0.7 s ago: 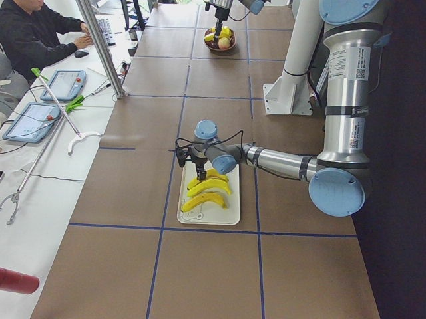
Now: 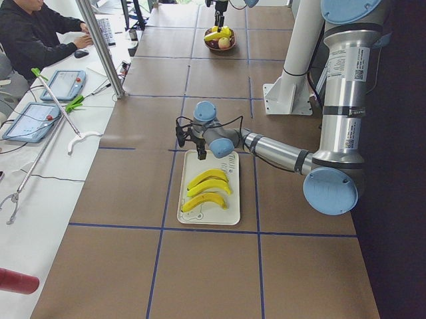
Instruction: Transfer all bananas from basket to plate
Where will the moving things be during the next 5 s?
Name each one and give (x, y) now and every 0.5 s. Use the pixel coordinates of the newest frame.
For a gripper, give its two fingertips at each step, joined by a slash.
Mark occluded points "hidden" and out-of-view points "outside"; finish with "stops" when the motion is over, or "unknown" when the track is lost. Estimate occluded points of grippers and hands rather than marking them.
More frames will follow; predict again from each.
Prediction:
yellow banana: (217, 35) (217, 35) (217, 35) (217, 35) (217, 34) (217, 26) (214, 19) (210, 30) (212, 44) (214, 59) (215, 66)
robot's left gripper: (200, 158)/(196, 141) (197, 148)/(193, 132) (196, 147)/(192, 131) (196, 147)/(192, 130) (196, 146)/(192, 130) (196, 145)/(192, 129) (195, 141)/(191, 125) (194, 120)/(190, 104) (198, 91)/(193, 74) (210, 76)/(206, 59) (215, 72)/(212, 57)
robot's right gripper: (219, 31)/(217, 25) (222, 32)/(218, 25) (223, 34)/(219, 27) (223, 35)/(220, 30) (223, 35)/(221, 31) (222, 29)/(221, 27) (220, 17)/(219, 16) (207, 30)/(207, 30) (214, 53)/(213, 53) (224, 66)/(223, 66) (225, 67)/(225, 67)

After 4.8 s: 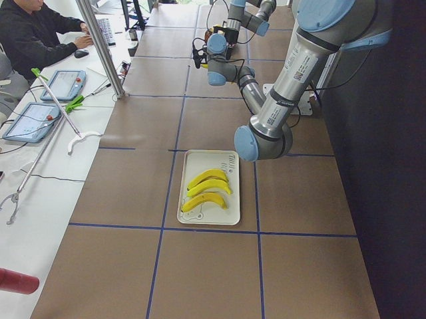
yellow banana: (215, 66) (214, 67) (214, 68) (212, 91) (209, 122) (206, 152) (206, 161) stops
robot's left gripper: (213, 72)/(210, 56) (214, 72)/(212, 60) (212, 70)/(211, 64) (202, 93)/(200, 87) (197, 138)/(195, 133) (200, 163)/(198, 157) (199, 171)/(197, 155) (186, 184)/(189, 166) (183, 214)/(189, 191) (190, 230)/(194, 206) (191, 233)/(195, 208)
robot's right gripper: (225, 67)/(224, 67) (226, 66)/(225, 66) (227, 61)/(225, 62) (225, 53)/(224, 54) (212, 40)/(213, 40) (207, 35)/(208, 33) (204, 27)/(204, 22) (204, 12)/(201, 5) (211, 1)/outside (213, 0)/outside outside

